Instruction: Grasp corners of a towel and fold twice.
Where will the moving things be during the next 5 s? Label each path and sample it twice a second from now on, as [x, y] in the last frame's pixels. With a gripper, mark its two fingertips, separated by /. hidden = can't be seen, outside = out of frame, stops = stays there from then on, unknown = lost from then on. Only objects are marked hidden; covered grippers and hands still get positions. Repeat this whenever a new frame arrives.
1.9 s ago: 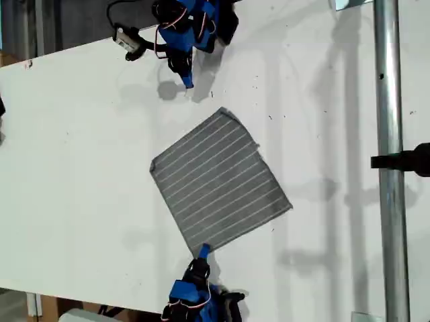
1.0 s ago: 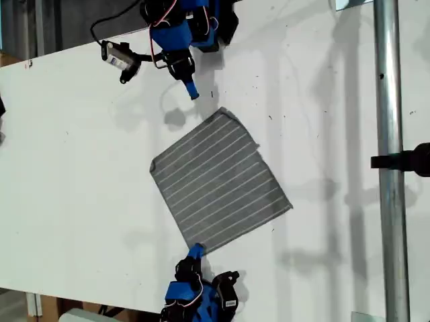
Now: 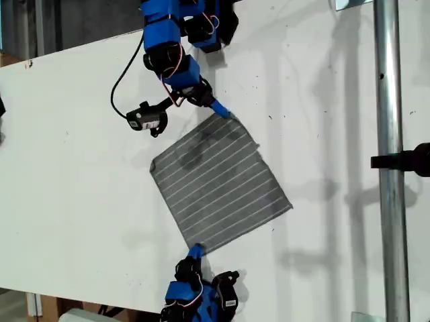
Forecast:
robot's left gripper: [200, 245]/[200, 245] [200, 245]/[200, 245] [200, 245]/[200, 245] [200, 245]/[200, 245] [200, 245]/[200, 245] [204, 242]/[204, 242] [231, 220]/[231, 220] [250, 204]/[254, 198] [260, 205]/[268, 195] [269, 194]/[276, 186] [272, 193]/[280, 183]
robot's right gripper: [208, 108]/[194, 97] [215, 110]/[200, 99] [222, 112]/[206, 102] [221, 114]/[207, 105] [221, 118]/[220, 118] stops

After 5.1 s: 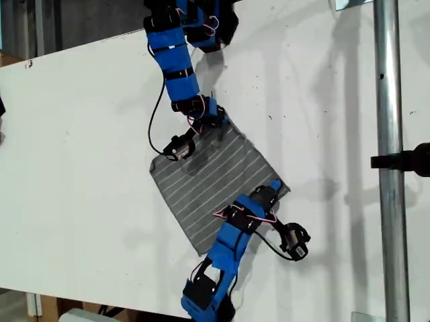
gray striped towel: [216, 180] [214, 180] [212, 181] [212, 183] [220, 183] [209, 188] [194, 191] [185, 195] [190, 193] stops
robot's left gripper: [273, 192]/[281, 183] [266, 197]/[271, 191] [263, 205]/[263, 205] [262, 207]/[263, 207] [267, 206]/[267, 206] [218, 219]/[218, 218] [185, 231]/[185, 231] [175, 240]/[175, 240] [201, 234]/[201, 234] [205, 239]/[207, 231] [199, 251]/[198, 243]
robot's right gripper: [221, 119]/[220, 118] [221, 118]/[221, 118] [220, 115]/[220, 115] [223, 117]/[222, 116] [223, 118]/[222, 117] [187, 139]/[187, 138] [161, 166]/[161, 166] [143, 164]/[143, 164] [170, 153]/[170, 153] [179, 145]/[172, 134] [156, 111]/[151, 92]

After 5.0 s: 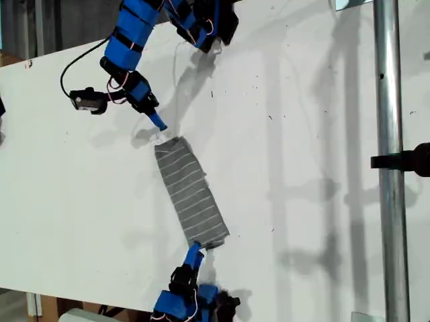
gray striped towel: [191, 194] [191, 194] [191, 194] [193, 198] [196, 171] [204, 129] [206, 139] [207, 149] [208, 156] stops
robot's left gripper: [199, 251]/[198, 243] [202, 247]/[202, 247] [203, 246]/[203, 246] [203, 246]/[203, 246] [203, 246]/[203, 246] [203, 246]/[203, 246] [202, 245]/[202, 245] [202, 245]/[202, 245] [205, 243]/[205, 243] [207, 243]/[207, 243] [207, 246]/[207, 246]
robot's right gripper: [156, 111]/[151, 92] [159, 100]/[158, 77] [167, 136]/[164, 115] [171, 159]/[167, 144] [180, 136]/[180, 136] [190, 89]/[190, 88] [198, 149]/[198, 148] [177, 162]/[168, 144] [172, 103]/[172, 102] [192, 85]/[192, 85] [202, 84]/[203, 80]

